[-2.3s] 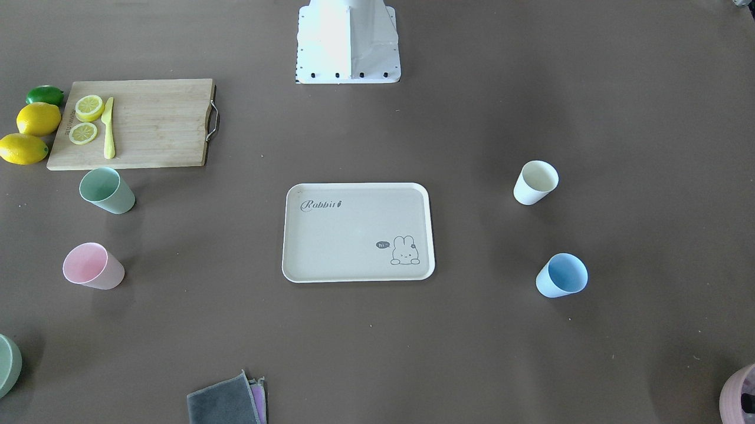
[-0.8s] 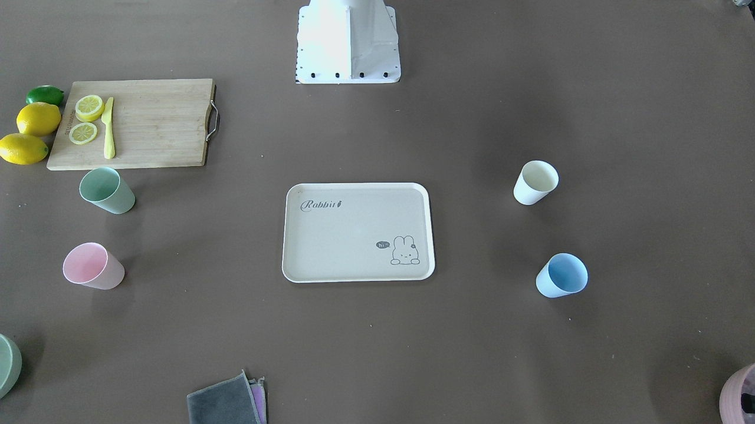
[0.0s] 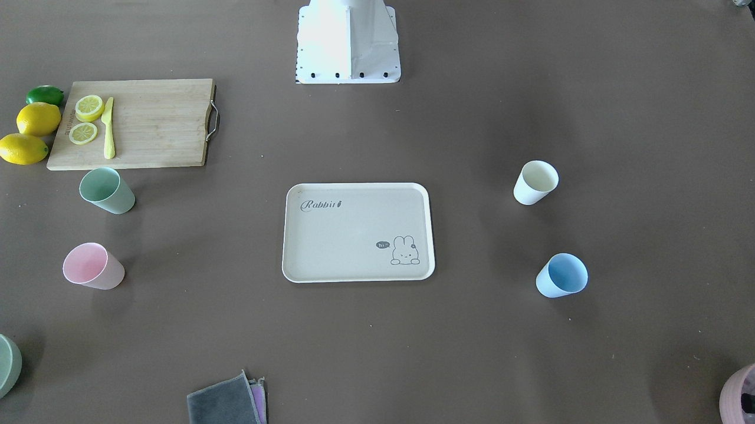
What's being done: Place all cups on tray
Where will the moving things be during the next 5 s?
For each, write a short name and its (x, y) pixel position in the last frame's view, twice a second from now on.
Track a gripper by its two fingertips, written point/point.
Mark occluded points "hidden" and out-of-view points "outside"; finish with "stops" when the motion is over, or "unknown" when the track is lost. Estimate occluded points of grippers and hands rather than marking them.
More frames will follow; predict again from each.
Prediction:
blue cup: (562, 276) (562, 276) (562, 276) (562, 276) (562, 276) (558, 276) (552, 276) (508, 266) (455, 255) (406, 244) (404, 241)
robot's left gripper: outside outside (734, 220)/(689, 215) (657, 266)/(615, 261) (626, 283)/(583, 279) (597, 279)/(568, 275) (574, 277)/(572, 277) (541, 279)/(540, 279) (457, 257)/(456, 257) (422, 241)/(421, 241) (426, 240)/(411, 240)
robot's right gripper: outside outside (95, 231)/(40, 241) (108, 231)/(54, 240) stops

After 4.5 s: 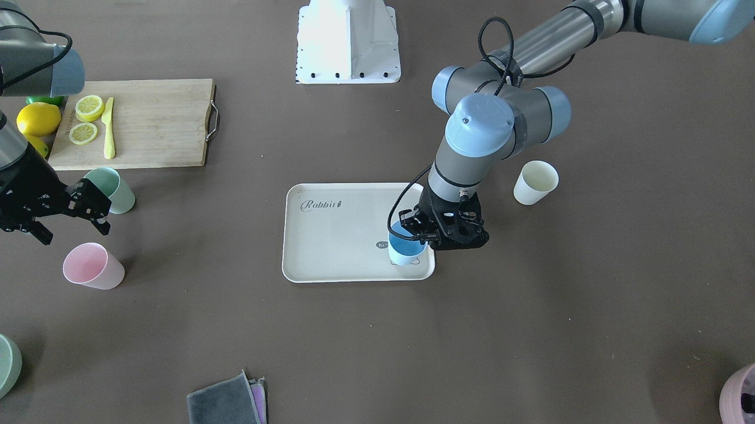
green cup: (107, 191) (107, 191) (107, 191) (107, 191) (107, 191) (110, 189) (134, 180) (201, 181) (268, 181) (329, 182) (328, 190)
robot's left gripper: (424, 242)/(423, 242) (424, 240)/(412, 240) (497, 236)/(450, 237) (591, 225)/(539, 222) (601, 225)/(549, 222) (600, 225)/(548, 222) (599, 225)/(547, 222) (596, 226)/(545, 222) stops
robot's right gripper: (105, 232)/(51, 241) (105, 231)/(50, 240) (99, 219)/(46, 227) (84, 176)/(34, 181) (105, 181)/(59, 186) (109, 188)/(91, 191) (119, 184)/(117, 184) (210, 183)/(209, 183) (294, 174)/(292, 174) (314, 183)/(312, 183) (319, 191)/(296, 192)

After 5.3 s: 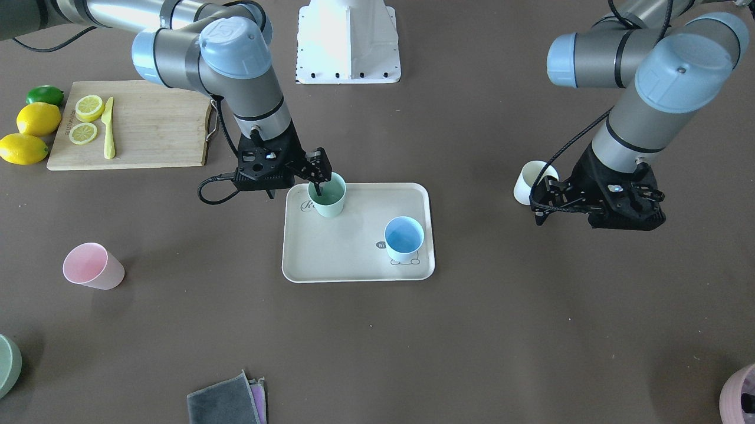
cream cup: (536, 183) (532, 180) (528, 178) (524, 176) (530, 179) (533, 183) (510, 185) (472, 190) (434, 196) (400, 200) (400, 200)
robot's left gripper: (590, 224)/(540, 220) (589, 195)/(542, 195) (571, 170)/(530, 169) (567, 176)/(528, 175) (562, 188)/(531, 186) (546, 188)/(536, 187) (509, 191)/(508, 191) (450, 201)/(449, 201) (416, 200)/(414, 200) (430, 199)/(401, 200) (538, 196)/(491, 196)
robot's right gripper: (317, 194)/(275, 197) (255, 210)/(203, 216) (190, 204)/(135, 214) (183, 204)/(128, 214) (182, 204)/(127, 214) (182, 204)/(126, 214) (168, 206)/(113, 215) (155, 210)/(100, 218) (152, 210)/(97, 219) (147, 214)/(92, 224) (124, 229)/(69, 239)

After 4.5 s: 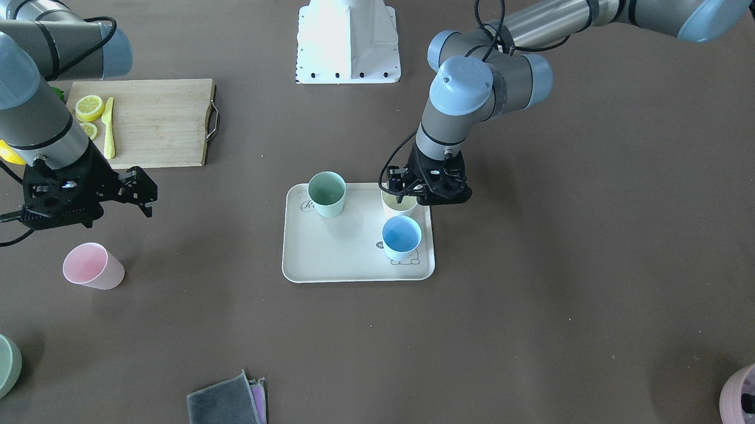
pink cup: (93, 266) (93, 266) (93, 266) (92, 266) (91, 265) (123, 260) (184, 250) (269, 235) (318, 227) stops
robot's left gripper: (426, 200)/(401, 201) (526, 195)/(480, 196) (596, 197)/(547, 197) (596, 198)/(548, 197) (596, 198)/(547, 197) (595, 197)/(547, 197) (592, 197)/(544, 196) (590, 197)/(542, 196) (590, 197)/(542, 196) (589, 197)/(542, 196) (596, 193)/(548, 193)
robot's right gripper: (148, 213)/(93, 223) (126, 226)/(71, 235) (96, 268)/(46, 280) (78, 272)/(32, 284) (76, 270)/(57, 275) (84, 268)/(82, 268) (183, 256)/(182, 256) (284, 232)/(282, 232) (307, 224)/(304, 224) (322, 224)/(289, 224) (277, 222)/(226, 225)

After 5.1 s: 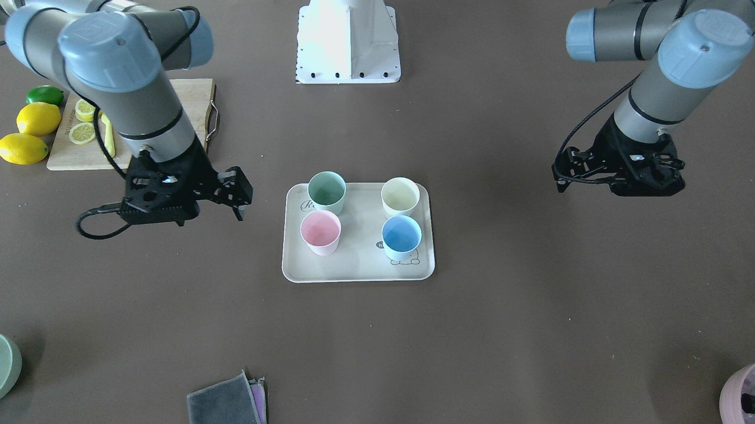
robot's left gripper: (609, 190)/(561, 189) (741, 165)/(687, 164) outside outside outside outside outside stops
robot's right gripper: (243, 218)/(189, 223) (76, 201)/(13, 213) outside outside outside outside outside outside outside outside outside

